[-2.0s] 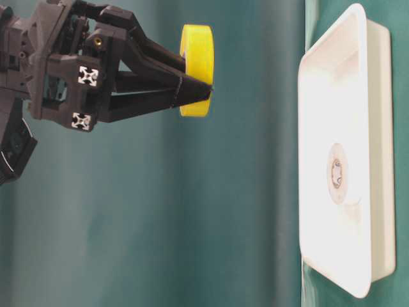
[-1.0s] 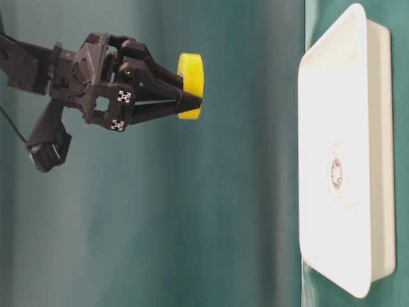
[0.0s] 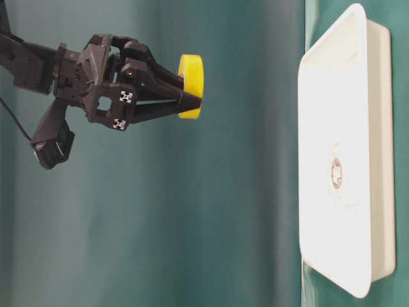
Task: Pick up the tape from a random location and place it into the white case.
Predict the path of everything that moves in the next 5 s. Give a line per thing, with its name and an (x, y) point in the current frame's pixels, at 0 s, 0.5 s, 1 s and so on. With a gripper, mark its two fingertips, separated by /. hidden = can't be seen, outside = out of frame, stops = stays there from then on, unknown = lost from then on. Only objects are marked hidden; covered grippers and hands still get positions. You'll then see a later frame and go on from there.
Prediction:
yellow tape roll: (190, 86) (261, 91) (321, 95) (335, 91) (341, 91) stops
robot's right gripper: (196, 110)/(195, 97) (269, 116)/(265, 104) (339, 119)/(333, 107) (347, 116)/(341, 104) (353, 128)/(337, 95) (306, 126)/(293, 91) (207, 97)/(200, 66) (203, 110)/(197, 81) (202, 124)/(195, 107) (207, 96)/(198, 86) outside/(181, 10)

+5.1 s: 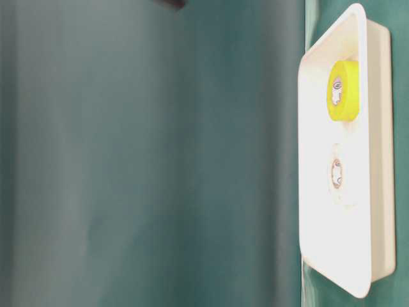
robot's left gripper: outside outside outside outside outside outside (216, 179)/(222, 201) (215, 75)/(225, 62) (213, 64)/(223, 47) (231, 68)/(243, 48) (259, 75)/(280, 53)

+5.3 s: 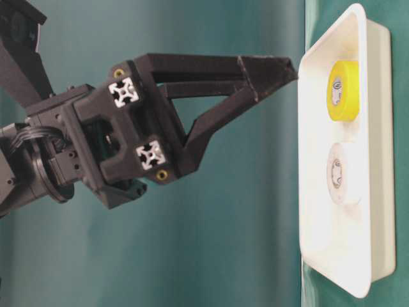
black tape roll: hidden hidden hidden hidden hidden hidden hidden hidden hidden (353, 93) (246, 84)
robot's left gripper: (260, 77)/(281, 57) (259, 76)/(280, 55) (277, 70)/(305, 48) (365, 76)/outside outside outside outside outside outside (352, 90)/(361, 87) (226, 86)/(228, 83)

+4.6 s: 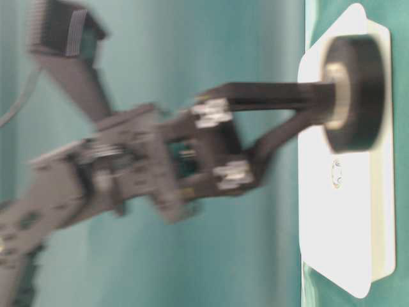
black tape roll: (353, 93) (216, 82) (153, 84) (141, 84) (144, 88) (169, 139) (182, 199) (204, 205) (281, 218) (302, 220) (330, 223)
robot's left gripper: (312, 91)/(318, 87) (199, 80)/(198, 77) (140, 84)/(136, 81) (139, 84)/(136, 81) (139, 83)/(135, 80) (167, 148)/(166, 145) (177, 200)/(177, 196) (199, 206)/(199, 202) (271, 220)/(274, 217) (274, 220)/(276, 217) (321, 225)/(325, 221)

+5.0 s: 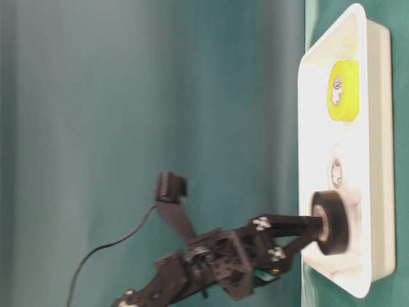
black tape roll: (330, 223) (347, 225) (359, 225) (364, 226) stops
robot's left gripper: (319, 224)/(323, 221) (334, 225)/(338, 222) (325, 227)/(344, 212) (319, 231)/(342, 215) (238, 230)/(247, 216) (216, 227)/(223, 217) (227, 206)/(238, 222) (226, 205)/(237, 225) (183, 252)/(180, 287) outside outside

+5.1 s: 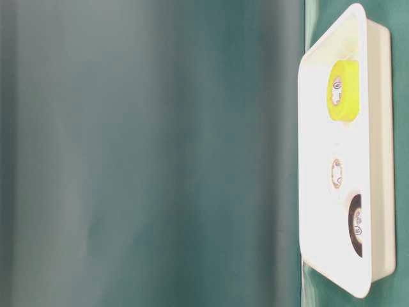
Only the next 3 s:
robot's left gripper: outside (198, 294)/outside (164, 276)/outside (144, 271)/outside (151, 273)/outside (149, 275)/outside (153, 270)/(142, 299)
robot's right gripper: outside outside outside/(176, 9) outside/(165, 12) outside/(165, 11) outside/(171, 10) outside/(172, 9)

